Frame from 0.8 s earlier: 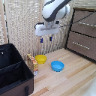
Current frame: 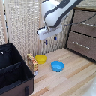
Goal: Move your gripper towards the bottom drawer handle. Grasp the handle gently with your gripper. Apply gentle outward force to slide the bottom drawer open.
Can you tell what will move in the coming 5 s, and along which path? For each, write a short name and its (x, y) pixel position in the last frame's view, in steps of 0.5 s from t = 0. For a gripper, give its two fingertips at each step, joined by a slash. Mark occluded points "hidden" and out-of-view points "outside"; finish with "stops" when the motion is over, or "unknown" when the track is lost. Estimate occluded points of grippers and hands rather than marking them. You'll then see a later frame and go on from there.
gripper: (55, 40)/(47, 43) (59, 39)/(52, 44) (63, 40)/(57, 46) (66, 42)/(61, 49) (70, 42)/(67, 49) (73, 41)/(70, 48) (80, 41)/(76, 48) (86, 41)/(83, 47) (85, 42)/(82, 48) (83, 45)/(82, 48) (80, 46)/(80, 47)

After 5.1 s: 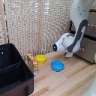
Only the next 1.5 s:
brown fabric drawer: (82, 47) (80, 49) (78, 50) (78, 50)
blue plastic bowl: (58, 66) (58, 66) (54, 67) (53, 67)
gripper: (79, 46)/(78, 47) (71, 49)/(71, 50) (67, 51)/(66, 53) (65, 44)/(63, 50)

